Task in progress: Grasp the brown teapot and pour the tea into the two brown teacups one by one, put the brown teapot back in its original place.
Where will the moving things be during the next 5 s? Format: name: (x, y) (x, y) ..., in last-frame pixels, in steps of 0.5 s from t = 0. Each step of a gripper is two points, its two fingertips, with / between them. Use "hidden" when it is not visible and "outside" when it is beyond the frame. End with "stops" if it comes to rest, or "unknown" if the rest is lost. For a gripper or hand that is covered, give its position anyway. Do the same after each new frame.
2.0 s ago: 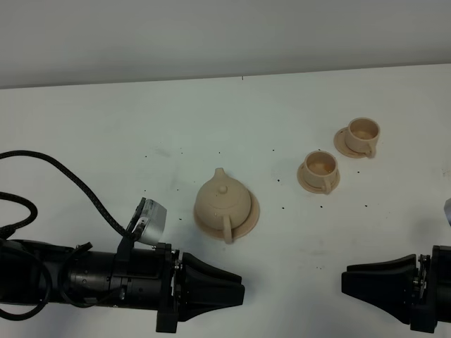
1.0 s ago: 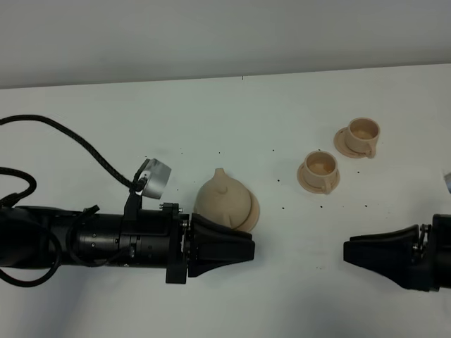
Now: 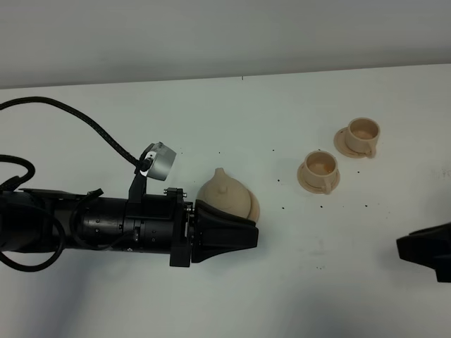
left gripper: (257, 237)/(255, 229) (257, 229)/(254, 222) (251, 222)/(246, 215) (232, 175)/(224, 169) (216, 146)/(205, 139) (209, 130)/(197, 123) (171, 167)/(162, 160) (196, 217)/(183, 212) (223, 239)/(206, 236) (228, 235)/(203, 232) (228, 231)/(203, 229)

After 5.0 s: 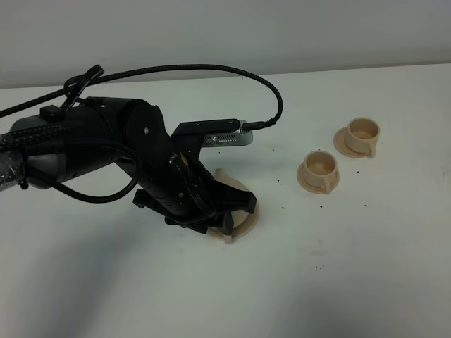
left gripper: (228, 231)/(203, 229) (230, 236)/(206, 236) (229, 238)/(205, 238) (222, 240)/(198, 240) (203, 235)/(179, 233) (188, 223)/(162, 218) (185, 219)/(157, 209) (168, 212)/(151, 195) (160, 204)/(155, 185) (166, 199)/(168, 179) (175, 203)/(176, 181)

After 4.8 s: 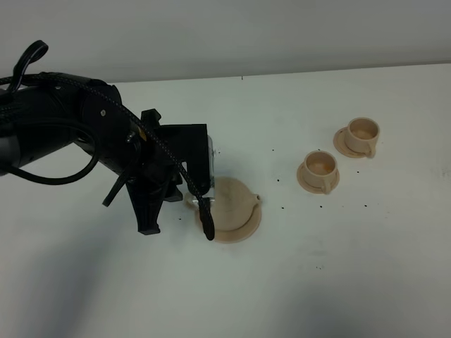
left gripper: (176, 199)/(178, 179) (175, 208)/(175, 182) (171, 215)/(171, 185) (178, 213)/(179, 186) (185, 211)/(187, 188) (192, 209)/(195, 189) (197, 204)/(201, 186) (195, 208)/(200, 189) (193, 207)/(197, 193) (193, 205)/(196, 196) (197, 202)/(199, 195)

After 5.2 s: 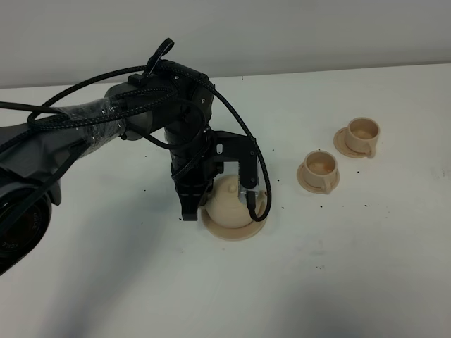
brown teapot: (232, 201) (235, 200) (237, 199) (236, 194) (242, 181) (253, 148) (268, 113) (289, 96) (305, 95) (316, 97) (325, 95)
left gripper: (198, 201)/(200, 194) (202, 199)/(204, 192) (205, 197)/(207, 190) (206, 191)/(207, 184) (212, 181)/(213, 174) (224, 151)/(223, 144) (241, 118)/(240, 112) (263, 102)/(262, 96) (280, 100)/(279, 94) (292, 101)/(291, 95) (300, 95)/(300, 89)

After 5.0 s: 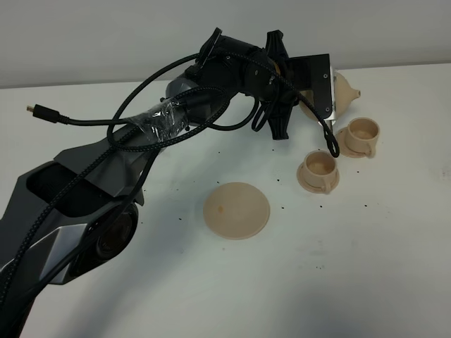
brown teapot: (325, 95) (327, 105) (324, 102) (323, 100) (323, 97) (324, 95) (327, 96) (332, 97) (337, 100) (336, 98) (334, 94)
left gripper: (300, 95)/(300, 89) (302, 101)/(302, 95) (300, 97)/(301, 90) (300, 94)/(301, 87) (300, 91)/(301, 84) (300, 87)/(302, 81) (305, 85)/(307, 80) (311, 84)/(314, 78) (318, 83)/(321, 78) (317, 80)/(320, 75) (316, 76)/(320, 71)

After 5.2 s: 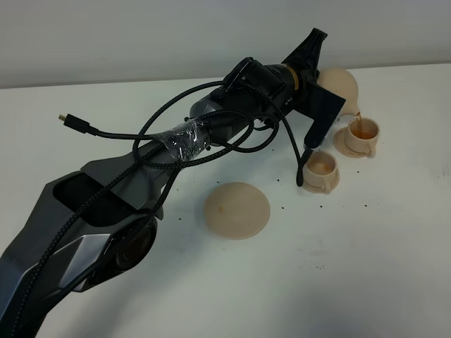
brown teapot: (334, 92) (334, 87) (335, 86) (336, 86) (337, 84) (338, 84) (338, 84) (338, 83) (339, 84) (336, 93) (325, 92)
left gripper: (316, 75)/(320, 70) (316, 70)/(321, 65) (318, 69)/(322, 65) (319, 69)/(323, 64) (319, 68)/(324, 64) (321, 68)/(325, 63) (321, 68)/(325, 63) (321, 67)/(326, 63) (322, 68)/(326, 64) (316, 76)/(320, 71) (303, 80)/(306, 74)

